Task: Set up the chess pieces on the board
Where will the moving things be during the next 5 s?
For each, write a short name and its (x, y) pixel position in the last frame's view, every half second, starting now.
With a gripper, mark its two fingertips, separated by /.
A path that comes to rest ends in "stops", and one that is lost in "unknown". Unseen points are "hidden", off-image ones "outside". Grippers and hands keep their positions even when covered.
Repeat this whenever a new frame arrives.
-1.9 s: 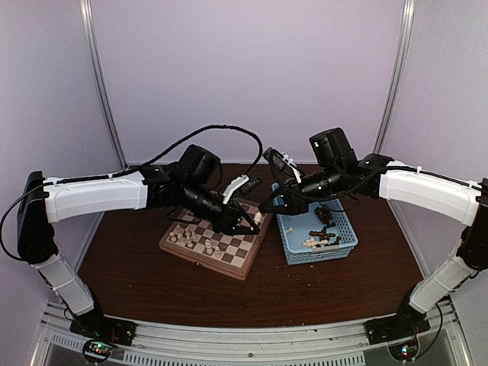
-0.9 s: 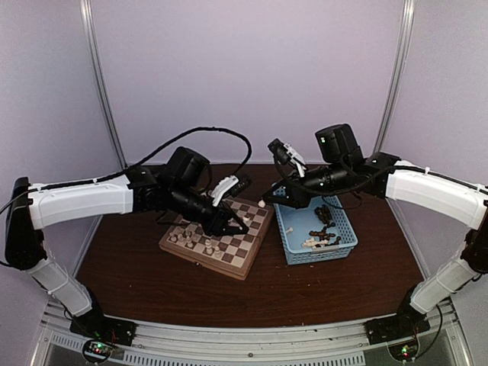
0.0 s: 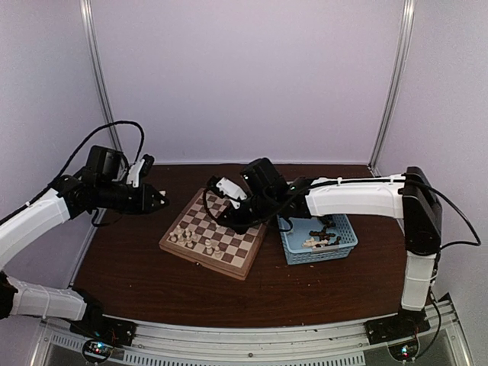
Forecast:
white chess pawn: (217, 224) (208, 233) (203, 237) (202, 239) (202, 240) (202, 240) (203, 239) (205, 237) stops
robot's right gripper: (218, 222)/(219, 220) (207, 231)/(208, 229) (203, 233)/(204, 231) (202, 237)/(203, 235) (203, 238)/(204, 236) (204, 236)/(205, 234) (202, 239)/(206, 232) (205, 237)/(210, 230) (205, 203)/(212, 193) (207, 213)/(213, 206) (213, 228)/(213, 228)

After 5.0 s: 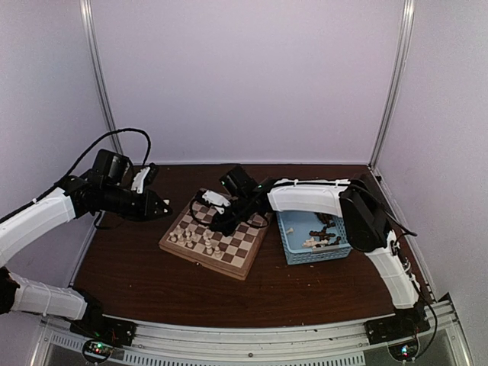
white chess piece: (166, 204) (166, 204) (166, 204) (167, 203) (168, 202) (179, 198) (207, 200) (230, 205) (233, 208) stops
robot's left gripper: (169, 212)/(171, 212) (169, 212)/(171, 212) (169, 212)/(171, 212) (169, 212)/(171, 212) (169, 212)/(171, 212) (182, 207)/(184, 206) (212, 207)/(214, 205) (232, 217)/(234, 215) (235, 218)/(237, 216) (236, 219)/(238, 217) (238, 218)/(241, 214)
robot's right gripper: (213, 228)/(213, 228) (211, 232)/(211, 232) (210, 235)/(210, 235) (209, 236)/(209, 236) (210, 234)/(210, 234) (223, 207)/(225, 205) (234, 224)/(242, 201) (235, 221)/(240, 195) (233, 221)/(235, 200) (231, 221)/(232, 205) (232, 219)/(234, 209)

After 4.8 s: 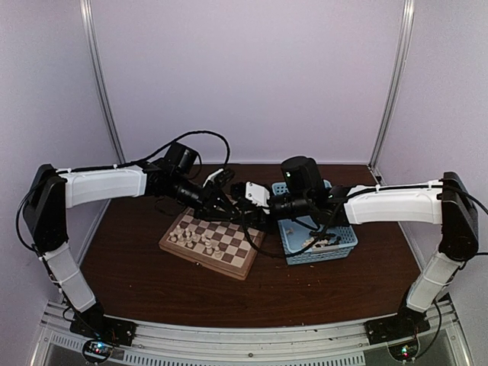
white chess piece: (235, 209) (238, 210) (241, 211) (236, 210) (229, 205) (223, 203) (228, 208) (233, 214) (241, 224) hidden hidden
robot's left gripper: (237, 219)/(239, 216) (236, 217)/(240, 211) (209, 204)/(214, 205) (218, 214)/(219, 236) (228, 202)/(229, 222) (232, 197)/(233, 212) (233, 202)/(234, 209) (235, 206)/(236, 212) (242, 225)/(244, 229) (248, 232)/(250, 236) (244, 240)/(248, 243)
robot's right gripper: (232, 220)/(233, 209) (233, 219)/(235, 208) (241, 221)/(244, 212) (234, 217)/(236, 212) (229, 209)/(231, 208) (223, 204)/(225, 204) (225, 203)/(227, 204) (239, 197)/(244, 197) (253, 215)/(261, 212) (278, 206)/(287, 203) (287, 201)/(297, 199)

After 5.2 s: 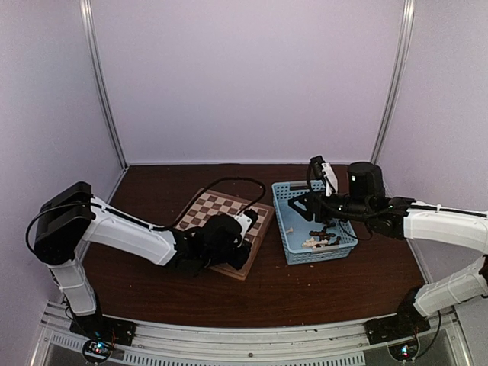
robot's left gripper: (246, 242)/(250, 245) (240, 250)/(244, 253) (237, 255)/(244, 259) (231, 246)/(245, 254) (209, 218)/(243, 231) (198, 212)/(232, 226) (191, 200)/(223, 211) (188, 195)/(219, 205) (188, 195)/(219, 205) (187, 200)/(218, 211) (186, 199)/(216, 210)
robot's right gripper: (289, 202)/(299, 200) (291, 203)/(301, 201) (292, 203)/(301, 200) (292, 203)/(301, 200) (293, 202)/(303, 199) (300, 198)/(323, 192) (310, 210)/(322, 205) (297, 219)/(310, 220) (294, 221)/(306, 227) (287, 226)/(298, 234) (286, 226)/(291, 230)

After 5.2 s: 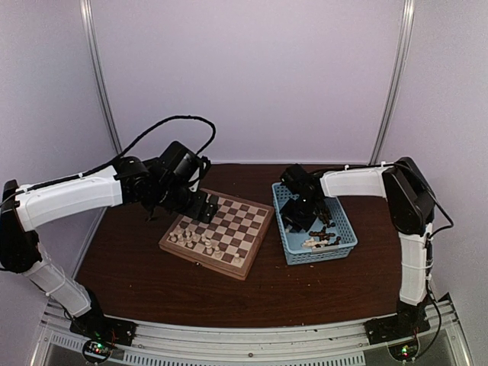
white chess pawn: (288, 229) (288, 232) (289, 230) (289, 229) hidden hidden (298, 206) (278, 199) (264, 201) stops
robot's left gripper: (186, 199)/(216, 210) (188, 198)/(218, 209) (190, 198)/(220, 209) (190, 195)/(220, 205) (188, 195)/(219, 205) (188, 195)/(218, 205) (206, 196)/(233, 203) (247, 195)/(263, 191) (258, 198)/(267, 192) (257, 202)/(266, 196) (261, 200)/(268, 194)
robot's right gripper: (287, 227)/(291, 230) (299, 221)/(303, 224) (293, 218)/(301, 220) (285, 224)/(294, 222) (287, 231)/(294, 228) (294, 230)/(297, 228) (296, 209)/(299, 207) (278, 205)/(280, 202) (262, 207)/(264, 204) (263, 204)/(265, 200) (263, 203)/(266, 199)

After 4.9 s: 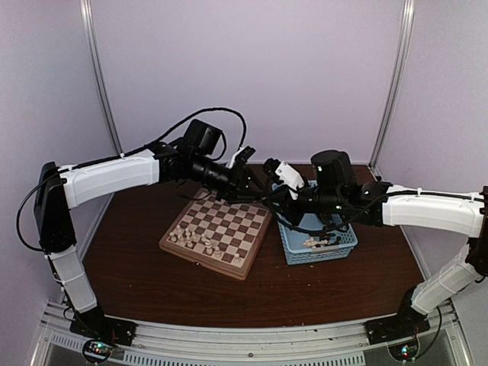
white chess pawn: (264, 201) hidden hidden hidden (238, 218) (220, 221) (217, 232) (214, 240) stops
robot's left gripper: (260, 200)/(268, 194) (263, 202)/(269, 197) (265, 203)/(269, 200) (265, 203)/(267, 202) (237, 214)/(240, 214) (219, 217)/(222, 218) (214, 233)/(217, 234) (212, 237)/(216, 238) (211, 236)/(217, 238) (209, 224)/(216, 226) (208, 197)/(217, 199)
robot's right gripper: (263, 203)/(266, 199) (264, 204)/(266, 200) (264, 207)/(266, 203) (261, 208)/(269, 197) (262, 214)/(277, 193) (267, 210)/(283, 191) (268, 211)/(284, 192) (268, 210)/(285, 192) (269, 210)/(286, 192) (283, 198)/(296, 188) (308, 217)/(318, 211)

